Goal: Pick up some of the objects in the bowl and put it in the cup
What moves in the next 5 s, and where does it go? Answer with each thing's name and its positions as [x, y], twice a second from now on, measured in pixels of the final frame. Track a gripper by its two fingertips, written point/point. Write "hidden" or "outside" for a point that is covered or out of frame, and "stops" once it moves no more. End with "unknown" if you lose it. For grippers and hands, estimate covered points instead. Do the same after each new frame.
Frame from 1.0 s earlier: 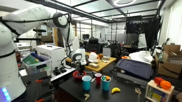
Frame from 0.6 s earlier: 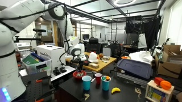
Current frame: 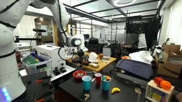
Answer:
small wrapped candy: [81, 65] [86, 62] [91, 64] [97, 66] [102, 69] [104, 69] [105, 71] [105, 76] stops
gripper: [82, 66]/[82, 65] [88, 63]/[88, 62] [95, 62]/[95, 62] [99, 65]/[99, 64] [103, 67]/[102, 67] [106, 67]/[105, 67] [106, 69]/[105, 70] [106, 72]/[105, 73] [107, 72]/[105, 73] [106, 70]/[102, 71] [98, 65]/[95, 65]

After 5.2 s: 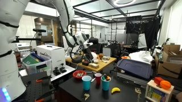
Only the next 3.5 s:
gripper: [94, 63]/[91, 62] [83, 57]/[81, 56] [82, 50]/[80, 50] [87, 44]/[84, 45] [89, 40]/[85, 41] [90, 38]/[85, 38] [88, 33]/[84, 34] [87, 31]/[83, 32]

